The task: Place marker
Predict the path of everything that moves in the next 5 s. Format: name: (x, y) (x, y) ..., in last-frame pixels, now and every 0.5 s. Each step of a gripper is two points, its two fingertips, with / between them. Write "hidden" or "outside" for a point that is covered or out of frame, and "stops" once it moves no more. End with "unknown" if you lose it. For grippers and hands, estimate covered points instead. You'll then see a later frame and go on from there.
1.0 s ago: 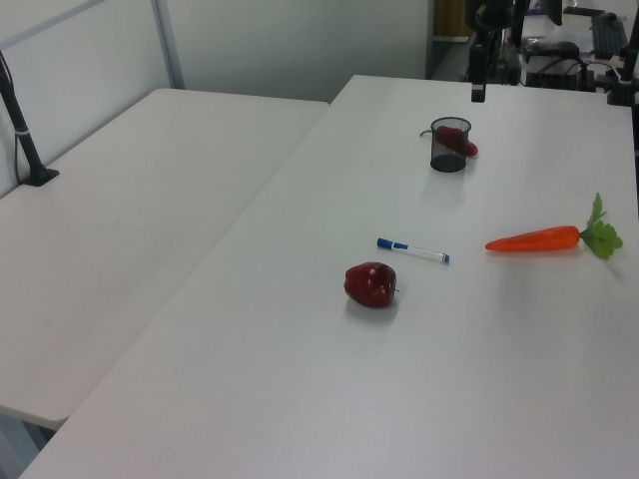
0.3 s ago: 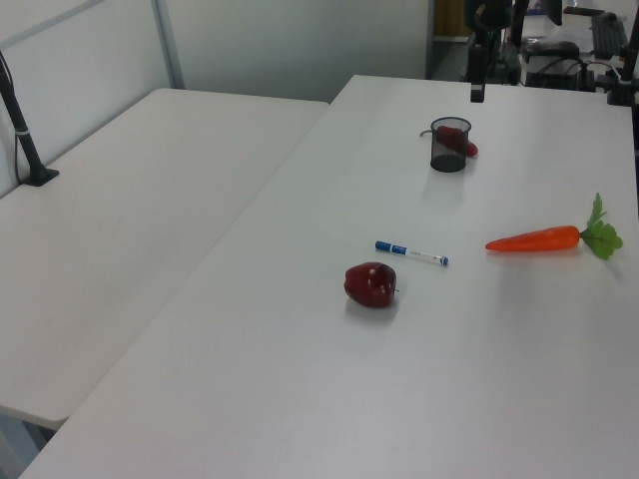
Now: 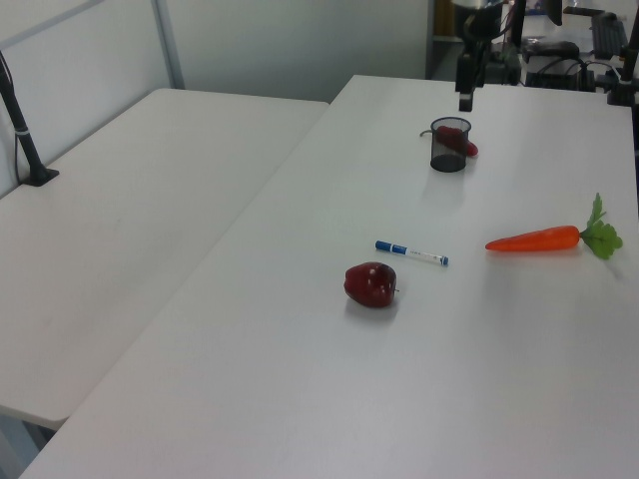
blue and white marker: (411, 253) (411, 253) (411, 253) (411, 253) (411, 253) (415, 250) (415, 248) (418, 223) (423, 179) (430, 120) (431, 84)
gripper: (475, 89)/(463, 111) (444, 139)/(430, 162) (424, 188)/(410, 213) (412, 214)/(398, 239) (400, 234)/(392, 248) (398, 241)/(394, 247) (397, 241)/(394, 246) (396, 228)/(393, 232) (405, 172)/(402, 176) (418, 109)/(414, 111) (422, 63)/(417, 65)

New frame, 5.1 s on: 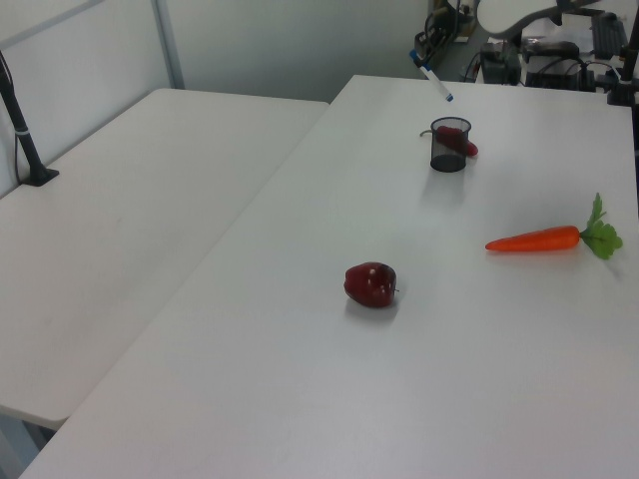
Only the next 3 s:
blue and white marker: (431, 76) (436, 105) (440, 114) (448, 135) stops
gripper: (423, 63)/(418, 65) (426, 92)/(422, 94) (430, 100)/(425, 103) (439, 89)/(417, 101) (432, 84)/(408, 100) (443, 95)/(425, 118) (486, 65)/(477, 84)

